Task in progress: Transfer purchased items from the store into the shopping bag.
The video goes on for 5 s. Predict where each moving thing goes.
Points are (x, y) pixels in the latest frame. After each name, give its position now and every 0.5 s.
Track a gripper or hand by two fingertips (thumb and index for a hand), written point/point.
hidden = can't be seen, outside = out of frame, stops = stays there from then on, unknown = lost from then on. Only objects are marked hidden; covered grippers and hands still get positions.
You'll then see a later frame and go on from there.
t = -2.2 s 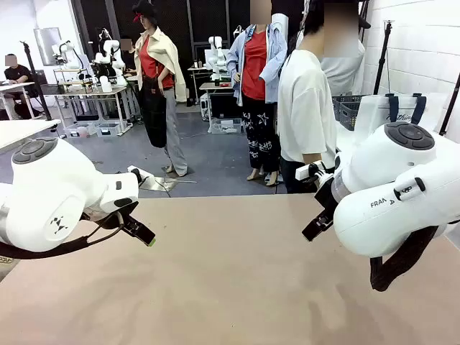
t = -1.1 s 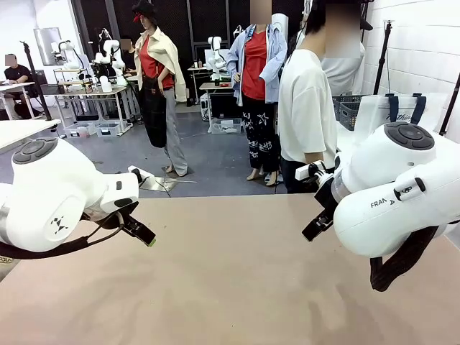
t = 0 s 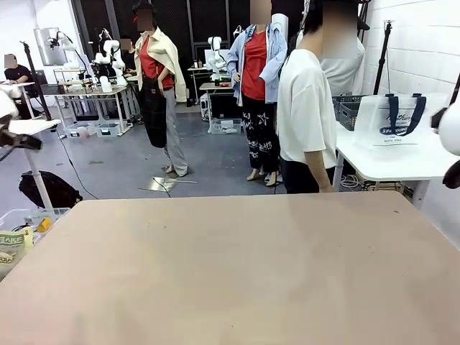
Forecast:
white tote bag with navy handles: (399, 121) (399, 121) (399, 121) (397, 121) (392, 116) (374, 116) (327, 130) (287, 166) (250, 206) (229, 231) (229, 233)
hand on the left: (335, 196)/(331, 205) (342, 177)/(329, 181) (359, 135)/(357, 142) (362, 127)/(367, 132) (352, 123)/(359, 128) (328, 125)/(336, 130) (285, 136)/(291, 142) (260, 146)/(263, 154) (241, 157)/(240, 165) (228, 168)/(225, 177) (224, 180)/(221, 190)
hand on the right: outside outside outside outside (321, 168)/(322, 174) (317, 174)/(319, 180) (309, 185)/(311, 191) (311, 190)/(314, 197) (316, 195)/(319, 202) (316, 198)/(320, 205) (309, 198)/(313, 206)
robot's left gripper: (40, 148)/(6, 143) outside stops
robot's right gripper: outside/(438, 129) outside outside stops

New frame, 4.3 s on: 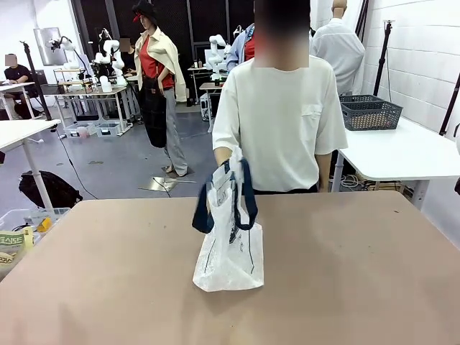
hand on the left: (230, 163)/(226, 172) (226, 175)/(223, 185) (222, 187)/(219, 197) (215, 195)/(211, 203) (214, 196)/(211, 203) (210, 196)/(207, 204) (215, 197)/(212, 205) (252, 192)/(250, 201) (288, 175)/(288, 182) (319, 150)/(322, 155) (349, 125)/(356, 127)
hand on the right: (319, 198)/(323, 205) (312, 198)/(316, 206) (305, 198)/(308, 206) (302, 199)/(305, 207) (304, 198)/(308, 206) (296, 197)/(301, 204) (285, 189)/(289, 196) (276, 182)/(278, 188) outside outside outside
robot's left gripper: outside outside outside (71, 145)/(39, 139) (130, 138)/(105, 132) (137, 137)/(112, 132) (167, 137)/(143, 130) (223, 155)/(201, 149) (229, 156)/(207, 150) (224, 152)/(200, 149) (233, 154)/(209, 151)
robot's right gripper: outside outside outside (448, 137)/(409, 131) (412, 138)/(377, 130) (416, 142)/(381, 135) (374, 148)/(337, 142) (297, 161)/(259, 157) (289, 161)/(250, 155) (266, 172)/(227, 168) (252, 177)/(213, 175)

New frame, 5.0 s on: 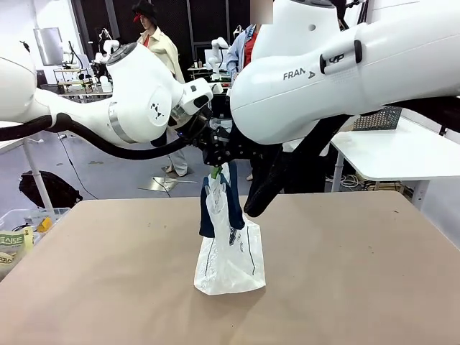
white tote bag with navy handles: (229, 234) (229, 234) (229, 234) (229, 234) (229, 234) (229, 234) (229, 232) (228, 228) (208, 214) (190, 209) (187, 216)
dark gray plastic basket: (370, 115) (368, 116) (365, 118) (359, 120) (354, 120) (349, 118) (339, 124) (326, 138) (310, 160) (308, 179) (307, 196)
hand on the left: (349, 125)/(356, 127) (356, 121)/(365, 125) (363, 117)/(374, 123) (355, 121)/(363, 128) (348, 125)/(356, 131) outside outside outside outside outside outside
robot's left gripper: (233, 154)/(209, 151) (229, 150)/(205, 147) (226, 151)/(202, 149) (228, 160)/(204, 157) (227, 164)/(203, 160) (227, 165)/(204, 162) (223, 169)/(211, 167) (214, 167)/(214, 167) (182, 165)/(182, 165) (136, 165)/(136, 165) (153, 176)/(153, 176)
robot's right gripper: (252, 177)/(213, 175) (251, 178)/(212, 176) (251, 180)/(213, 177) (252, 183)/(213, 181) (254, 187)/(216, 186) (252, 194)/(216, 194) (241, 198)/(225, 198) (236, 198)/(235, 198) (246, 197)/(245, 197) (247, 196)/(247, 196) (235, 198)/(235, 198)

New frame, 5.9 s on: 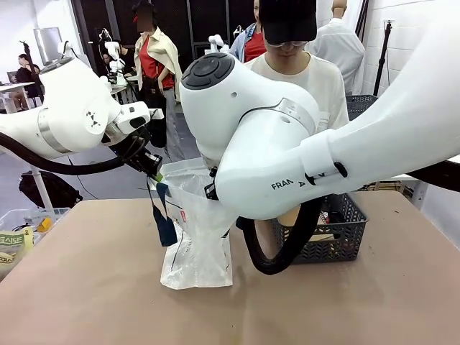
brown spiral notebook: (300, 219) (299, 218) (299, 218) (299, 218) (299, 218) (299, 218) (297, 207) hidden hidden (197, 176) (197, 185)
hand on the left: outside outside outside outside outside (295, 211)/(285, 219) (296, 209)/(289, 218) outside outside (204, 155)/(201, 164) (241, 179)/(236, 187)

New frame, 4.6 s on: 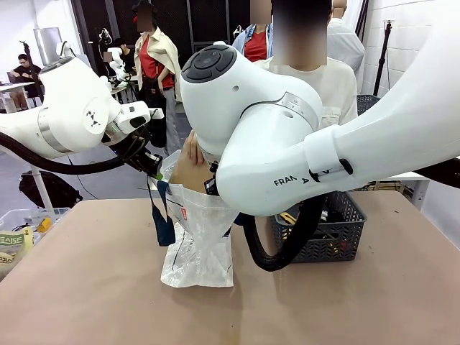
brown spiral notebook: (197, 176) (197, 187) (196, 198) stops
yellow utility knife: (293, 221) (293, 221) (293, 221) (294, 215) hidden hidden (206, 179) (215, 262) stops
hand on the left: (204, 155)/(201, 164) (250, 185)/(245, 193) (297, 216)/(290, 221) (300, 213)/(294, 219) outside (201, 145)/(195, 149) (203, 162)/(195, 169) outside (298, 218)/(290, 224) stops

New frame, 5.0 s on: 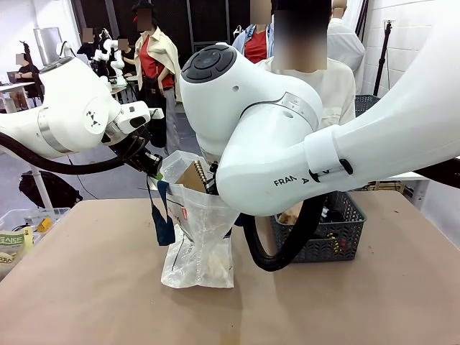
black hand tool: (295, 224) (290, 215) (255, 197) (220, 180) hidden hidden hidden hidden hidden hidden hidden
small red and black item: (332, 218) (332, 218) (332, 218) (332, 218) (332, 218) (332, 218) (332, 218) (334, 218) (329, 216) (319, 212) hidden
hand on the left: (296, 218)/(287, 224) (300, 211)/(293, 216) (259, 189)/(252, 195) (218, 168)/(210, 174) outside outside (326, 208)/(336, 209) (324, 217)/(341, 211) (317, 217)/(333, 211) (303, 211)/(316, 212) (299, 214)/(291, 221)

